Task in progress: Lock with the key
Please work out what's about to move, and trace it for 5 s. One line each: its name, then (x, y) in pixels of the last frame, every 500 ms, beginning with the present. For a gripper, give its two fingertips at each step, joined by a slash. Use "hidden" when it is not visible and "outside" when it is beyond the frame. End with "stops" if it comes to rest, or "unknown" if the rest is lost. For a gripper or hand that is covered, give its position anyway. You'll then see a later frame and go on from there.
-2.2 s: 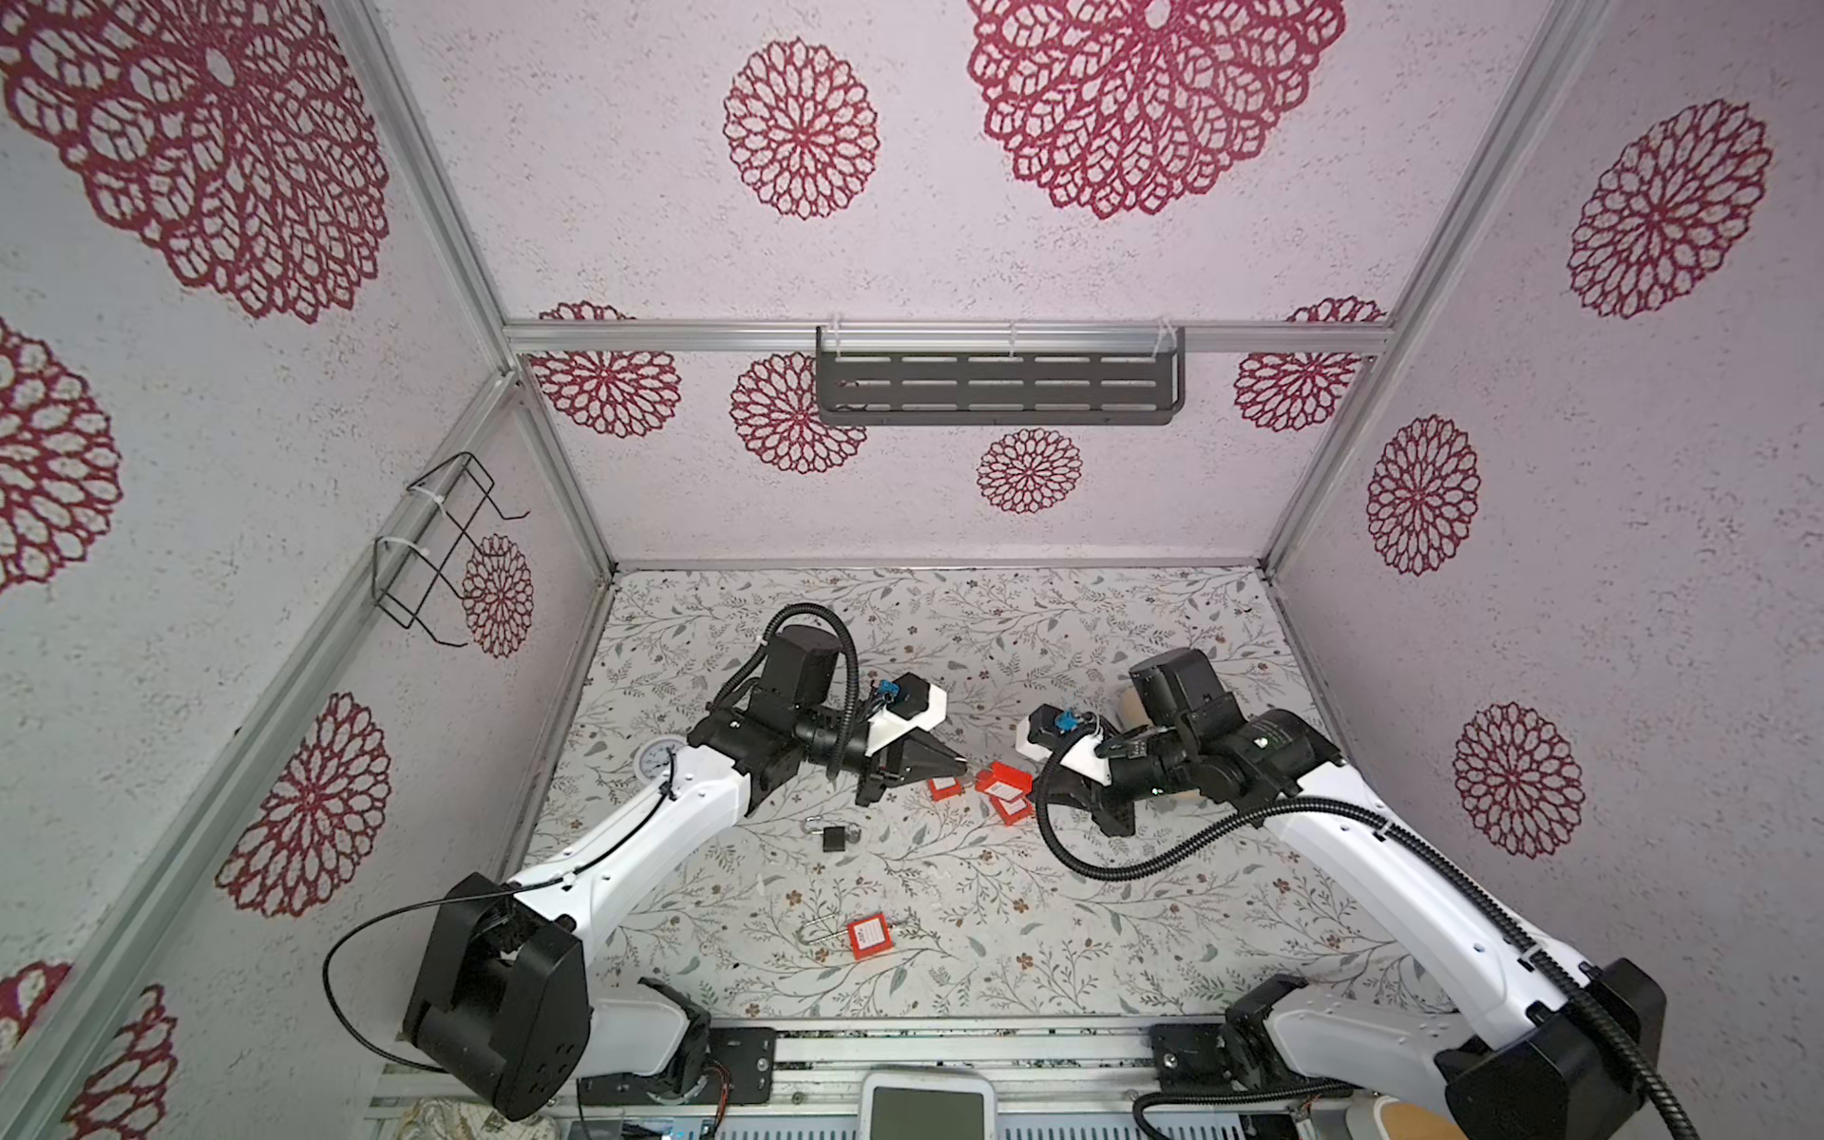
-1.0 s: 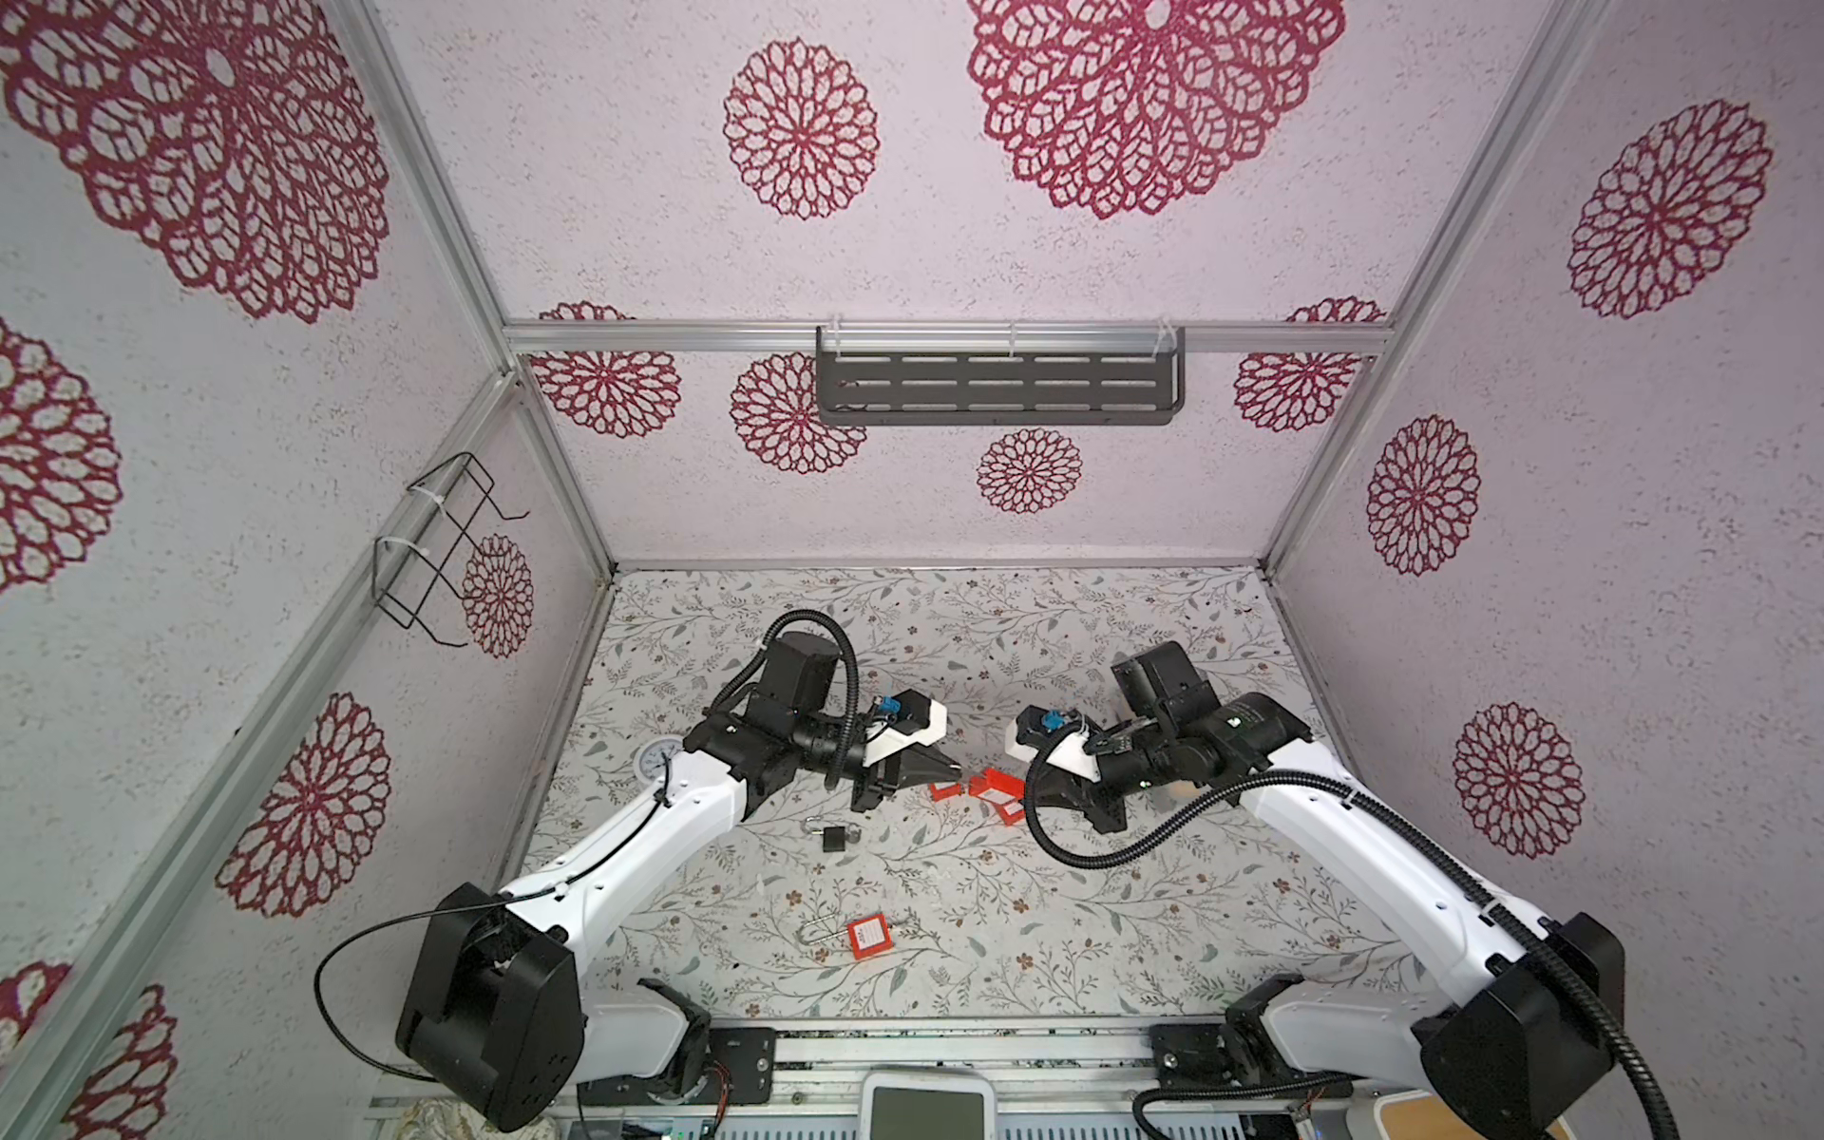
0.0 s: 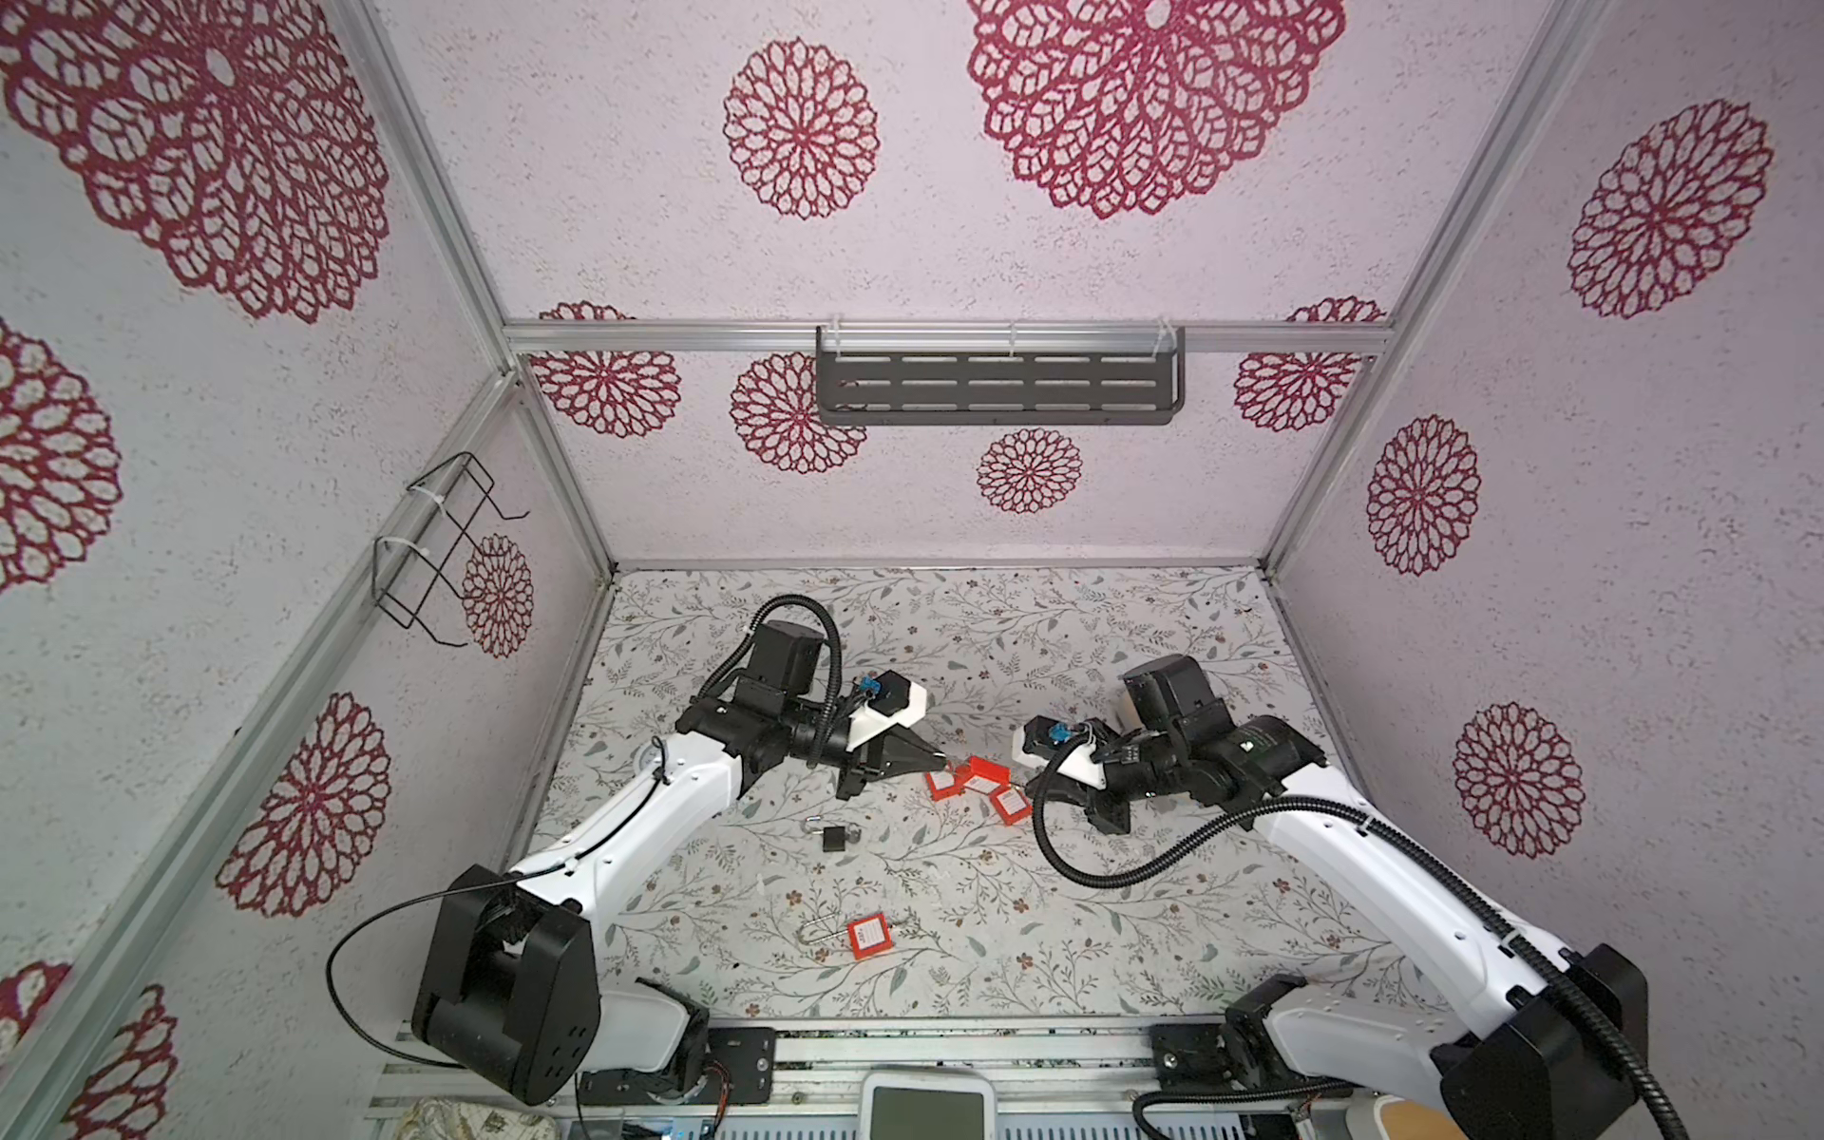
red padlock: (977, 772) (964, 779) (956, 812) (960, 844) stops
robot's left gripper: (941, 759)/(941, 762) (927, 755)/(927, 758) (943, 798)/(943, 801) (945, 828)/(945, 830) (947, 827)/(947, 829) (948, 820)/(949, 822) (949, 811)/(952, 818) (945, 807)/(950, 818) (947, 768)/(959, 788) (908, 725)/(934, 754) (858, 685)/(896, 706)
robot's right gripper: (1031, 791)/(1031, 790) (1056, 789)/(1057, 788) (1069, 769)/(1069, 768) (1049, 798)/(1050, 797) (1047, 819)/(1048, 818) (1037, 826)/(1038, 826) (1035, 829)/(1036, 828) (1034, 835)/(1035, 834) (1029, 834)/(1030, 834) (1007, 825)/(1008, 825) (992, 846)/(993, 846)

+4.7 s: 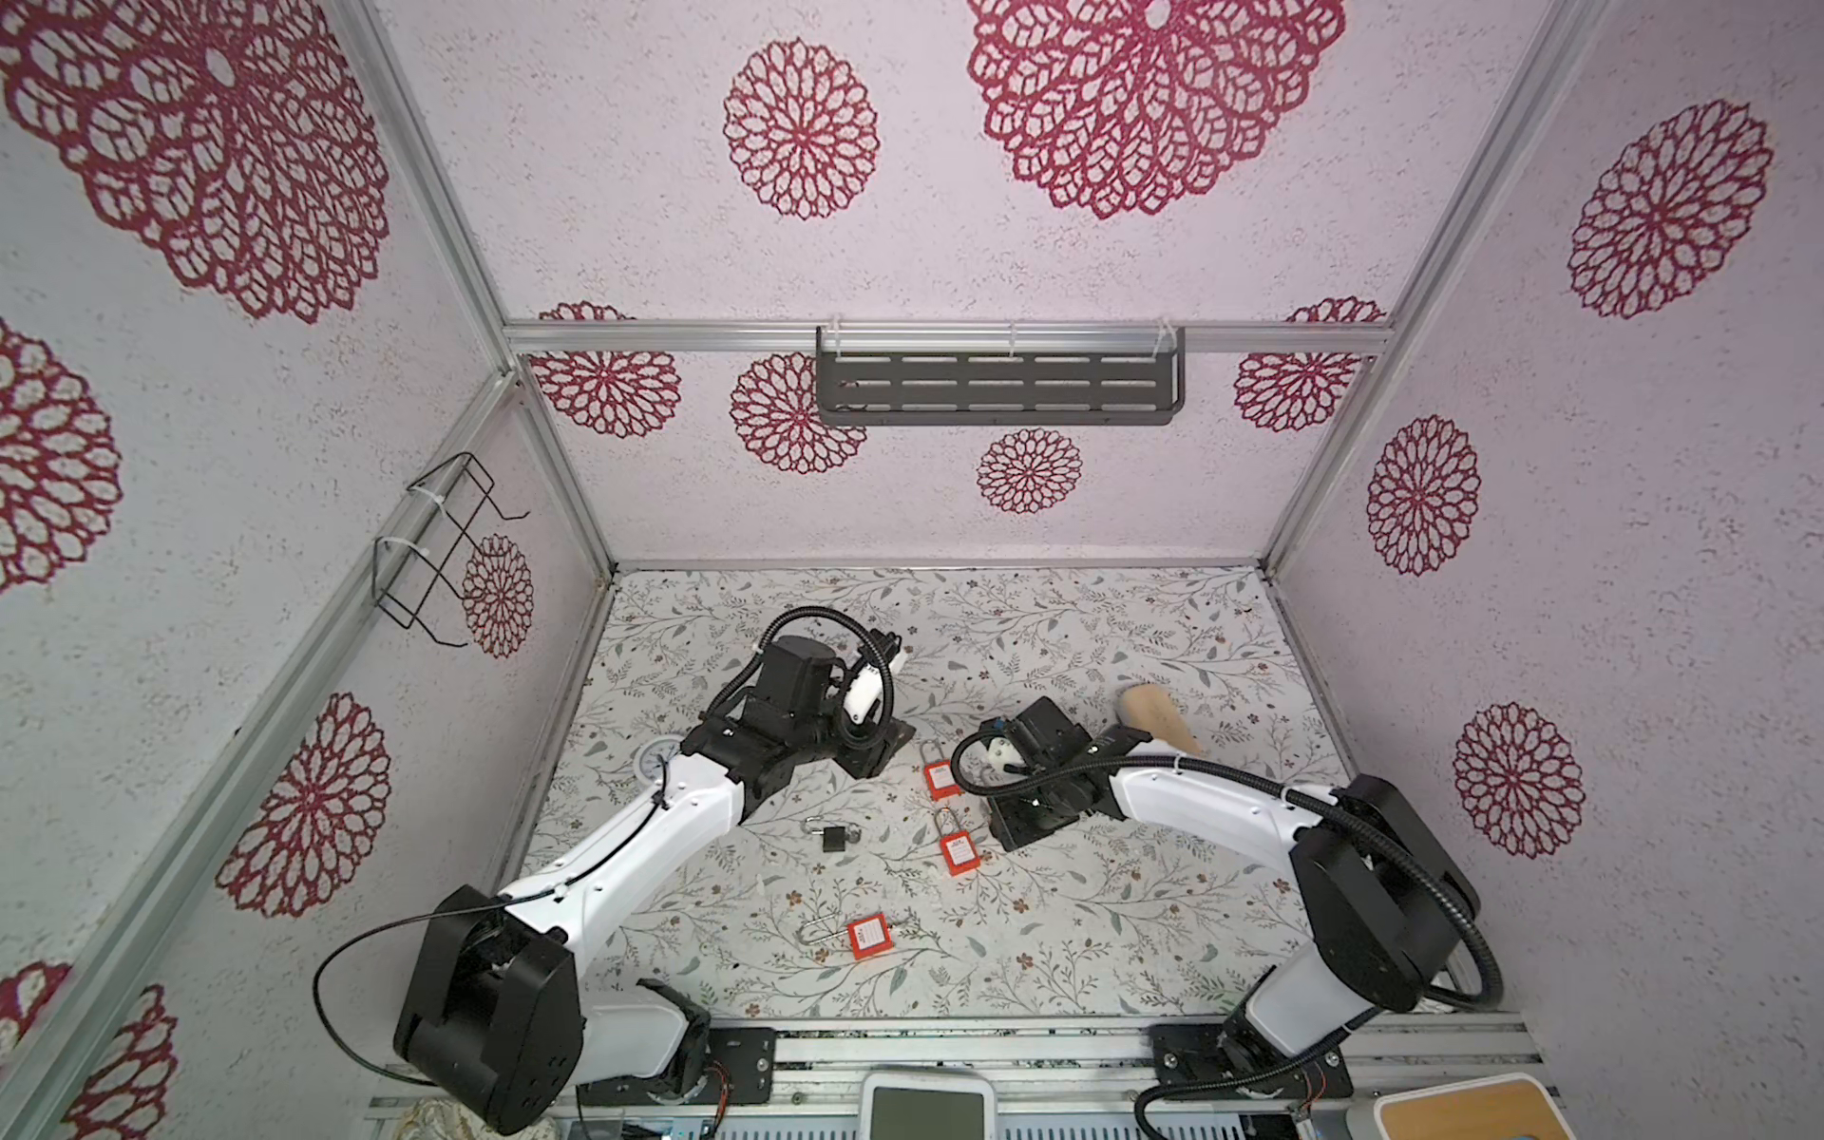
small black padlock: (838, 838) (838, 838) (838, 838) (838, 838) (838, 838) (838, 838) (838, 838) (838, 838) (838, 838) (844, 838) (887, 795)
robot's left gripper: (878, 706)/(912, 733) (855, 684)/(893, 703) (850, 688)/(885, 703) (832, 677)/(873, 692) (734, 688)/(790, 683) (677, 730)/(740, 702) (678, 743)/(739, 713) (683, 742)/(744, 712) (690, 745)/(748, 716) (698, 743)/(751, 719) (744, 735)/(774, 738)
robot's right gripper: (995, 831)/(996, 830) (990, 845)/(991, 845) (987, 848)/(993, 846) (985, 827)/(1005, 818) (922, 795)/(944, 762) (852, 815)/(861, 777) (832, 840)/(834, 800) (834, 849)/(835, 813) (834, 851)/(835, 821) (833, 847)/(833, 826) (873, 784)/(873, 761)

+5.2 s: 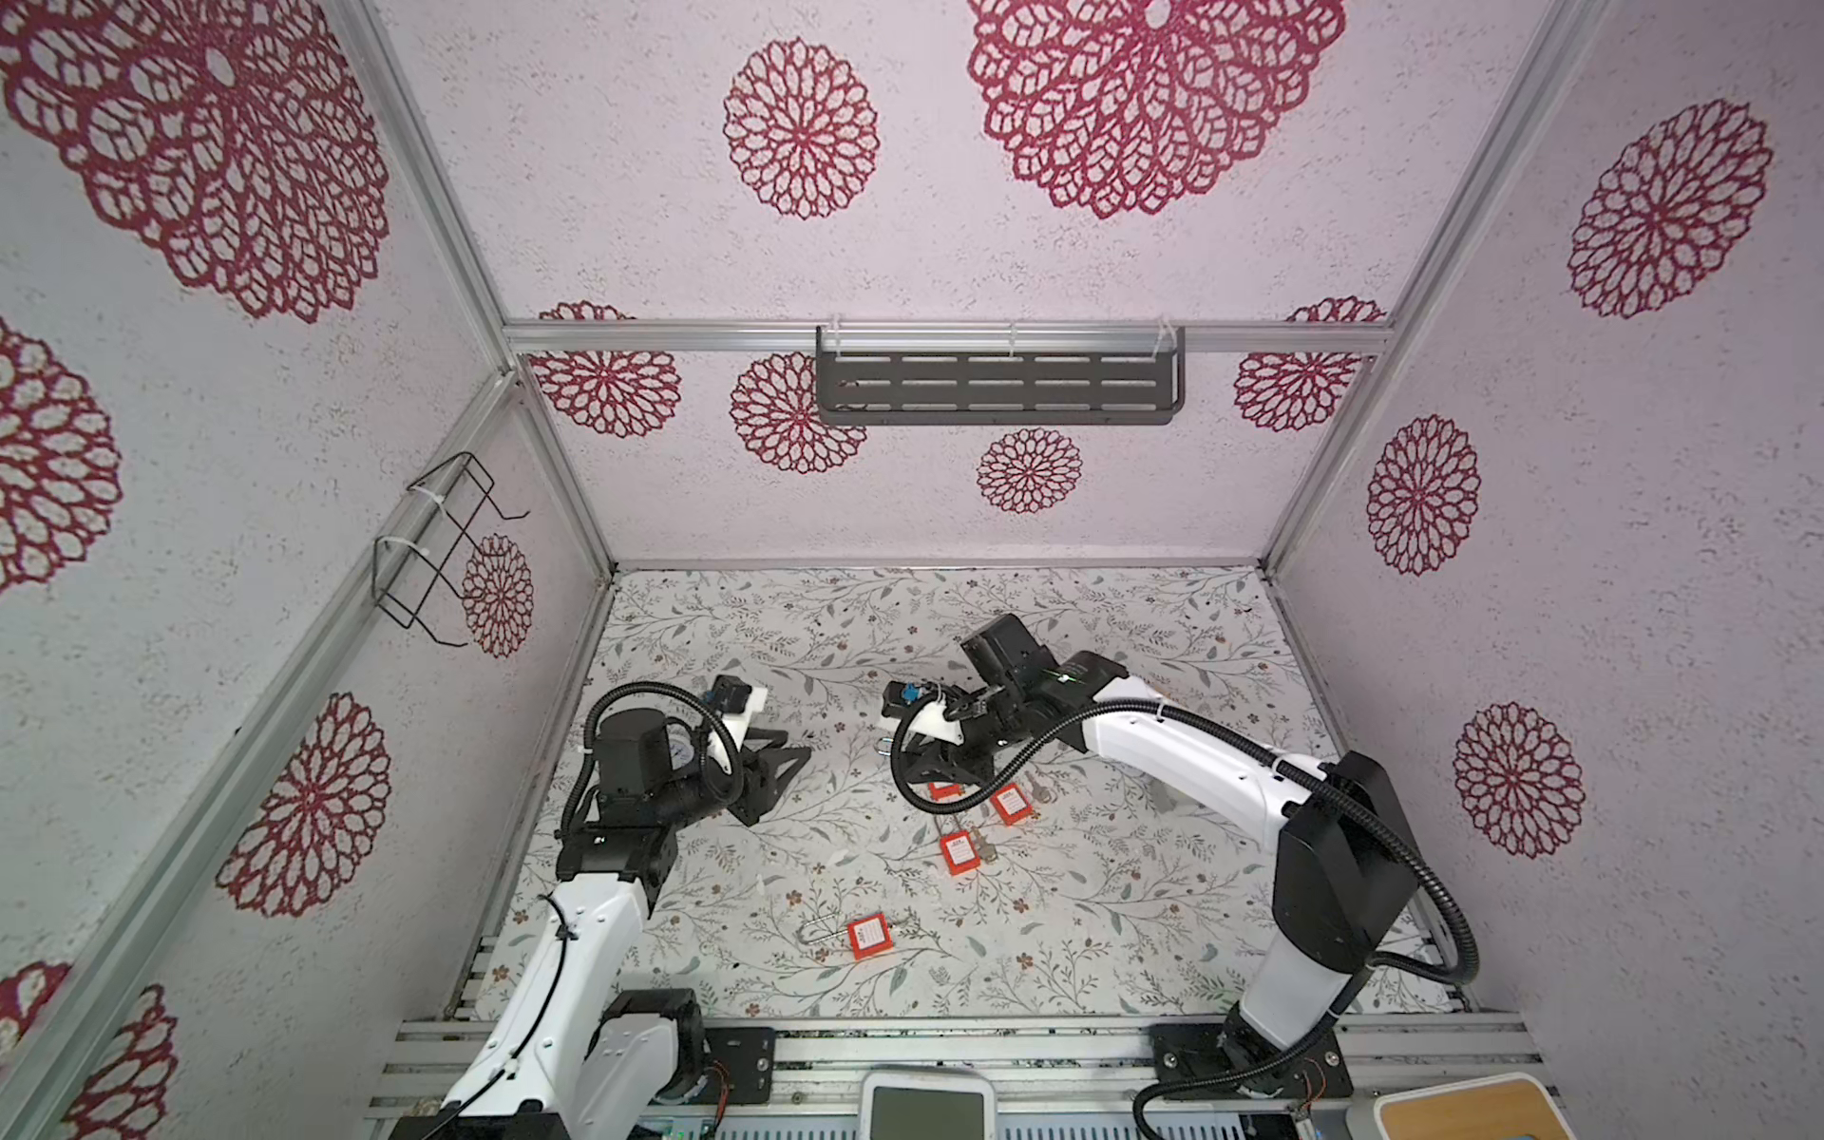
robot's left gripper: (787, 738)/(810, 754) (851, 726)/(867, 771) (886, 726)/(892, 771) (903, 749)/(905, 782) (905, 754)/(908, 780) (907, 759)/(911, 781) (909, 765)/(911, 779) (913, 765)/(915, 782) stops
robot's right gripper: (907, 777)/(908, 755) (930, 783)/(930, 758) (933, 790)/(932, 766) (935, 796)/(934, 772) (938, 793)/(937, 768) (938, 788)/(938, 762) (942, 786)/(941, 760) (940, 782)/(940, 756) (941, 781)/(941, 755) (943, 789)/(943, 759) (957, 792)/(958, 745)

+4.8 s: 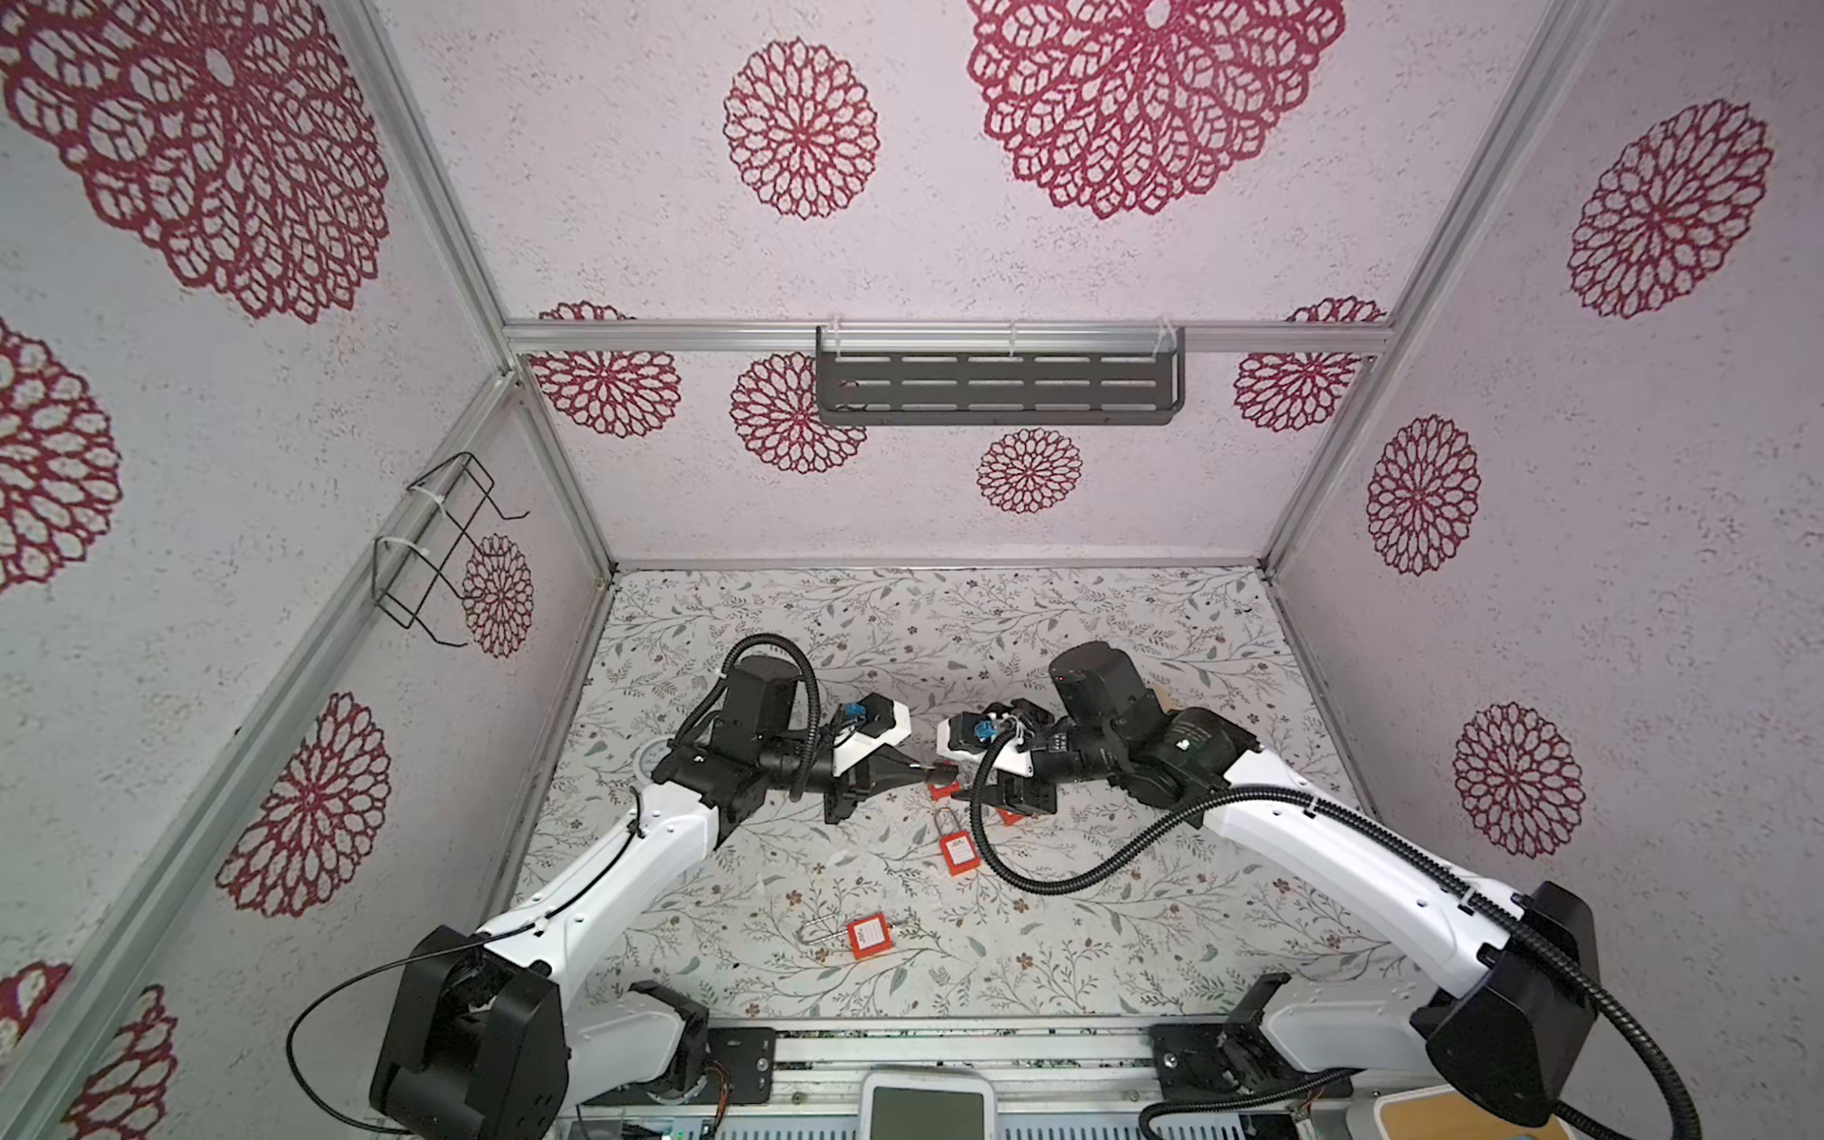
robot's right gripper: (956, 792)/(957, 740) (950, 791)/(950, 762) (944, 787)/(944, 777) stops

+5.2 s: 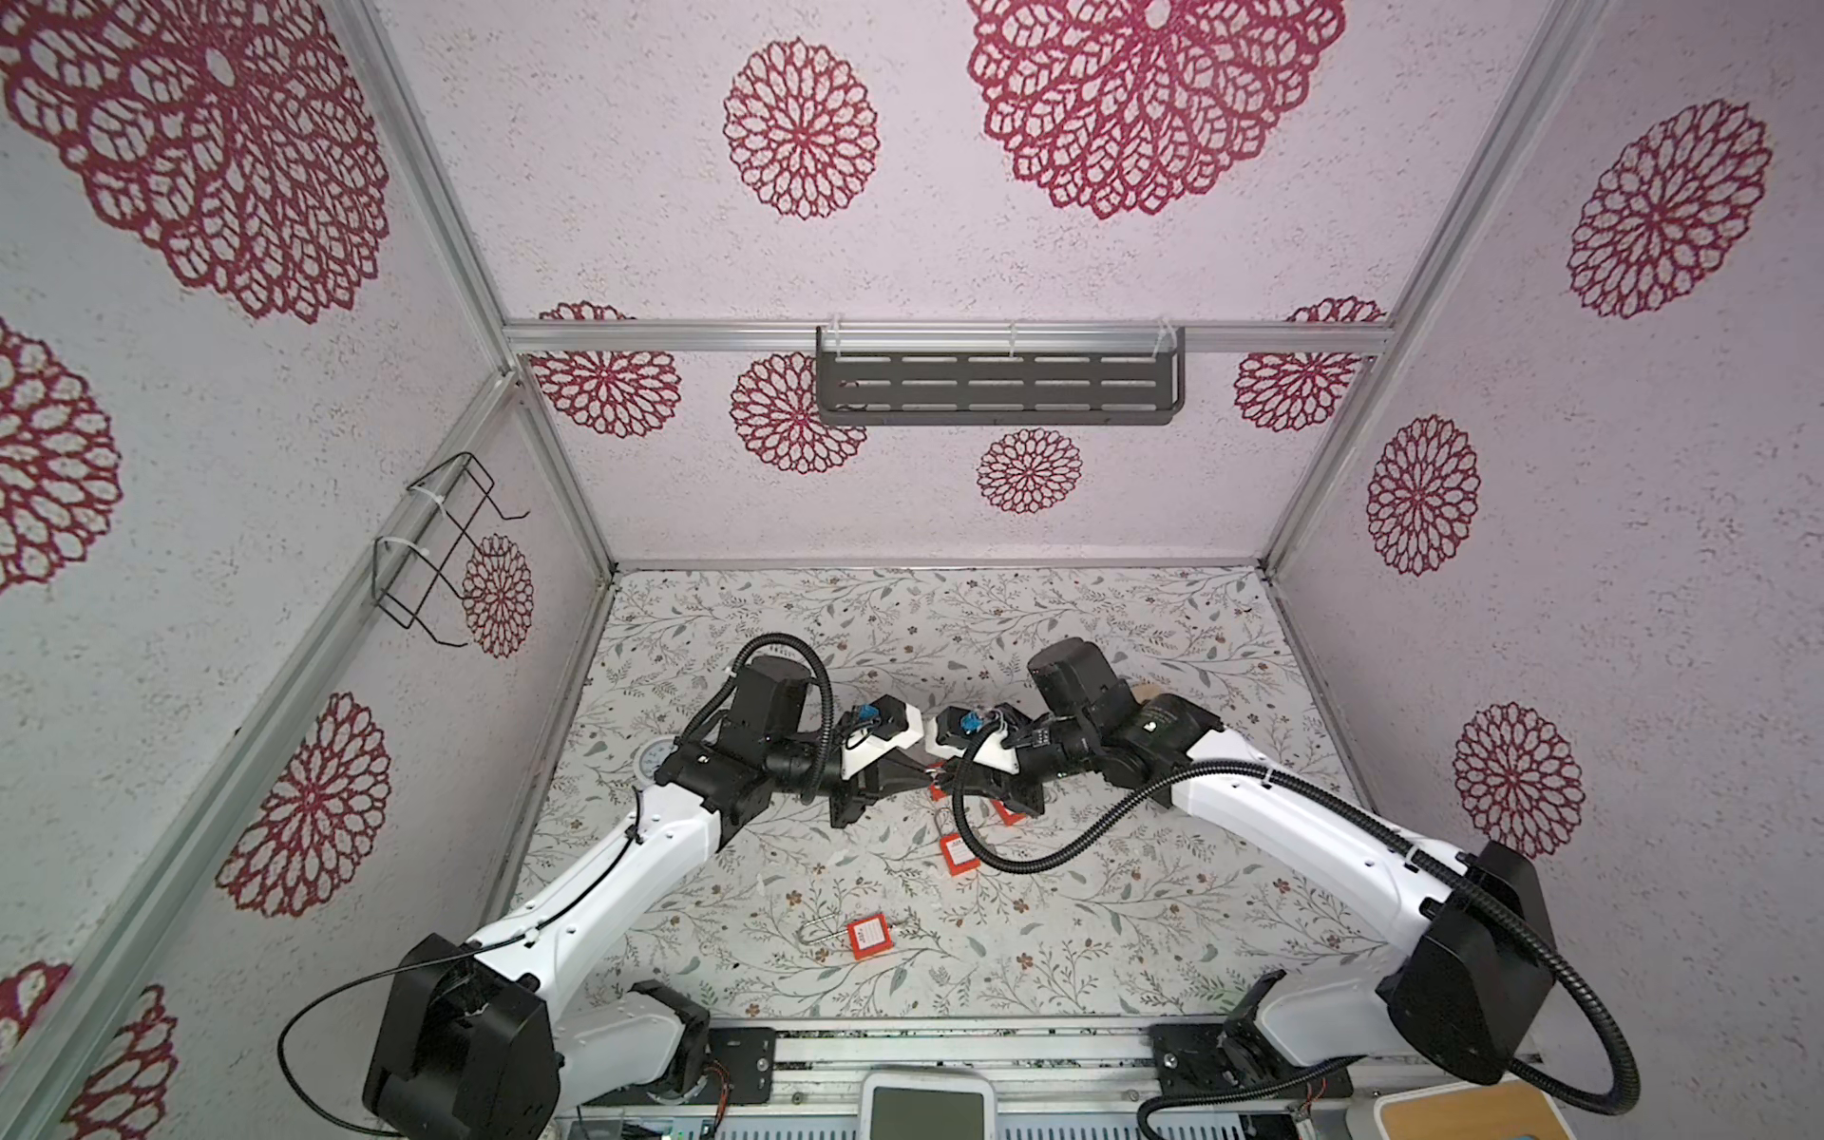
small black padlock: (946, 775) (947, 775) (949, 776) (949, 781) (947, 783) (946, 787) (929, 778) (908, 788) (886, 807) (877, 818) (863, 815)
robot's left gripper: (929, 776)/(929, 780) (926, 768)/(926, 773) (926, 775)/(926, 779) (925, 776)/(926, 781) (925, 777)/(926, 782) (923, 784)/(923, 788) (910, 782)/(910, 787) (889, 783)/(889, 787) (871, 798)/(871, 801) (868, 809)/(868, 812) (854, 808)/(855, 811)
robot's right gripper: (944, 789)/(944, 771) (965, 802)/(966, 756) (983, 788)/(985, 766) (978, 785)/(979, 775) (976, 787)/(976, 785) (979, 790)/(979, 788) (991, 792)/(991, 791) (1009, 792)/(1009, 790) (1011, 794)/(1012, 793) (1001, 796)/(1001, 795) (995, 803)/(996, 802)

